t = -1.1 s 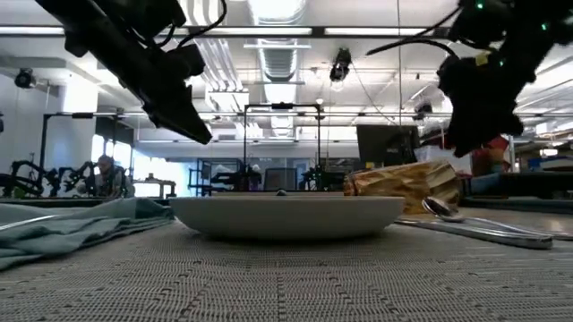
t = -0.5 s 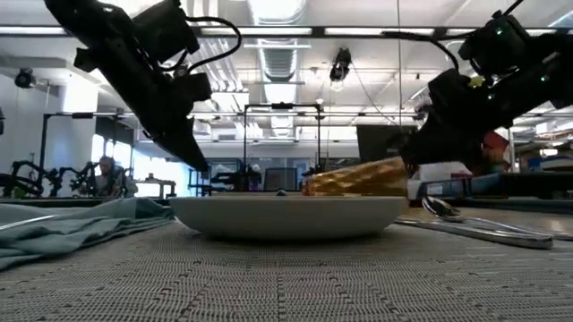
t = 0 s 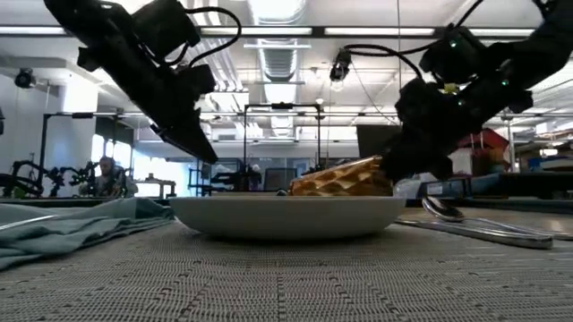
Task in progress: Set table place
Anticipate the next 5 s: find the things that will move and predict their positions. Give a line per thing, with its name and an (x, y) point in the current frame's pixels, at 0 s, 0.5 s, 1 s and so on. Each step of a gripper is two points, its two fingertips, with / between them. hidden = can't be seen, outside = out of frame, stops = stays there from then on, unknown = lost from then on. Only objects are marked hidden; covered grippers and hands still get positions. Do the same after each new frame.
gold faceted cup: (343, 183) (343, 183) (354, 171) (365, 158) (409, 146) (409, 161) (405, 164) stops
silver fork: (25, 222) (25, 222) (25, 222) (25, 222) (25, 222) (25, 222) (25, 222) (25, 222) (25, 222) (32, 221) (38, 220)
silver knife: (482, 233) (482, 233) (482, 233) (482, 233) (482, 233) (482, 233) (482, 233) (482, 233) (482, 233) (475, 233) (468, 233)
left gripper: (213, 163)/(218, 158) (214, 163)/(218, 158) (214, 163)/(218, 158) (214, 163)/(218, 158) (213, 163)/(218, 158) (213, 163)/(217, 159) (182, 161)/(188, 158) (132, 158)/(139, 156) (68, 159)/(76, 159) (73, 188)/(83, 187) (79, 210)/(90, 208)
right gripper: (383, 172)/(379, 157) (373, 172)/(368, 154) (368, 157)/(369, 144) (364, 142)/(371, 133) (407, 127)/(411, 120) (407, 141)/(410, 132) (407, 125)/(416, 116) (409, 95)/(431, 86) (424, 79)/(454, 70) (440, 102)/(449, 83) (451, 119)/(445, 92)

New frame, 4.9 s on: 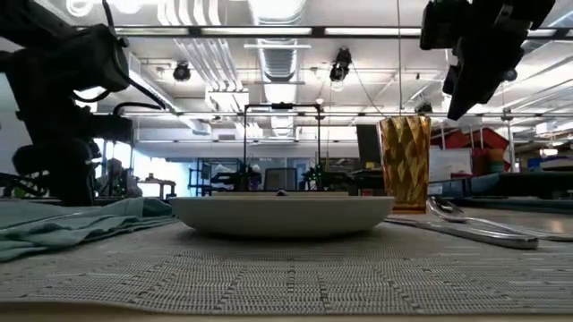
left gripper: (77, 210)/(89, 208) (138, 142)/(143, 139) (118, 86)/(156, 67) (99, 102)/(146, 68) (97, 117)/(140, 75) (102, 120)/(139, 74) (106, 124)/(137, 73) (107, 129)/(139, 83) (108, 134)/(141, 98) (108, 142)/(141, 111) (108, 146)/(141, 120)
right gripper: (452, 120)/(446, 93) (423, 85)/(446, 78) (455, 57)/(436, 28) (475, 81)/(447, 37) (481, 101)/(454, 54) (482, 111)/(453, 66) (483, 121)/(453, 77) stops

